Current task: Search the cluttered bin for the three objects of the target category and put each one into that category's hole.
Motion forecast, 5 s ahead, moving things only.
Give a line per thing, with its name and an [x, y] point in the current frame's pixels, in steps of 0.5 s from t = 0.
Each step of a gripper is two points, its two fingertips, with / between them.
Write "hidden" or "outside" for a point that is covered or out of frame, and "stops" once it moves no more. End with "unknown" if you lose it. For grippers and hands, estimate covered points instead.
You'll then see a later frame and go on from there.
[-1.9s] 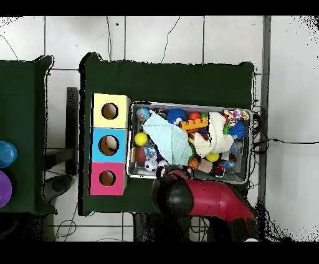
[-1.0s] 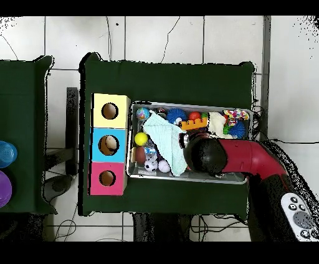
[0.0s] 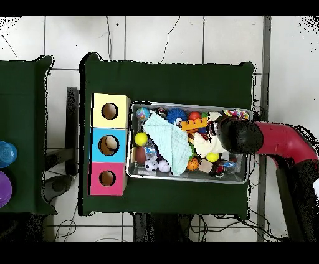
gripper: [214, 122]/[224, 119] [225, 116]/[235, 112] [233, 105]/[243, 100] [234, 100]/[243, 94] [231, 102]/[239, 96] [232, 102]/[241, 96] [232, 108]/[241, 102] [232, 109]/[241, 103] [230, 111]/[239, 105] [224, 115]/[232, 109] [223, 117]/[231, 111]

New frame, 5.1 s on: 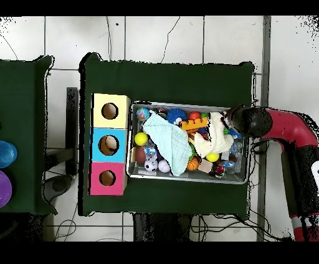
gripper: [224, 117]/[232, 111] [229, 117]/[233, 113] [232, 121]/[232, 121] [235, 121]/[235, 121] [220, 118]/[220, 118] [174, 107]/[174, 107] [134, 107]/[134, 107] [116, 113]/[116, 113] [103, 116]/[103, 116] [100, 118]/[100, 118] [106, 118]/[106, 118]

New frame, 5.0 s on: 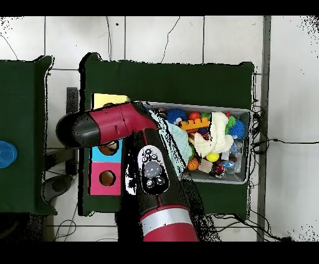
gripper: [106, 118]/[106, 118] [102, 115]/[102, 115] [90, 106]/[90, 106] [90, 103]/[90, 103] [94, 100]/[94, 100] [102, 98]/[102, 98] [106, 99]/[106, 99] [106, 99]/[106, 99] [106, 100]/[106, 100] [107, 101]/[107, 101] [110, 102]/[110, 102]

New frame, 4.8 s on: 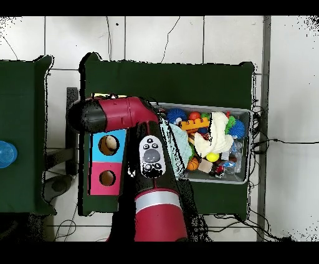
gripper: [108, 101]/[108, 101] [111, 103]/[111, 103] [112, 108]/[112, 108] [111, 113]/[111, 113] [110, 113]/[110, 113] [110, 113]/[110, 113] [108, 113]/[108, 113] [106, 114]/[115, 110] [106, 116]/[116, 112] [104, 117]/[113, 113] [98, 118]/[107, 113]

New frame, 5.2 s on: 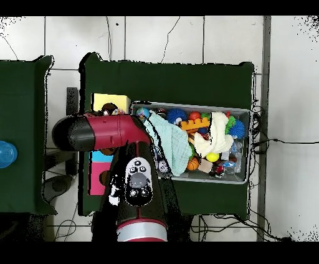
multicolored knotted rope toy: [113, 117] [113, 117] [113, 117] [113, 117] hidden hidden hidden hidden [112, 115] [112, 110] [112, 107]
gripper: [97, 118]/[106, 113] [96, 116]/[106, 111] [91, 114]/[102, 109] [97, 108]/[102, 106] [117, 110]/[117, 110] [128, 112]/[128, 112] [125, 113]/[125, 113] [121, 113]/[121, 113] [120, 113]/[120, 113] [117, 112]/[117, 112] [117, 113]/[117, 113]

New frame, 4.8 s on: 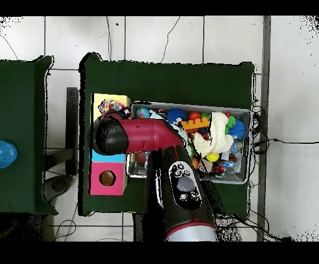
gripper: [117, 112]/[117, 112] [117, 115]/[117, 115] [117, 114]/[117, 114] [115, 112]/[115, 112] [113, 111]/[113, 111] [106, 109]/[106, 109] [109, 107]/[109, 107] [115, 108]/[115, 108] [115, 111]/[115, 111] [118, 109]/[118, 109] [139, 106]/[139, 106]

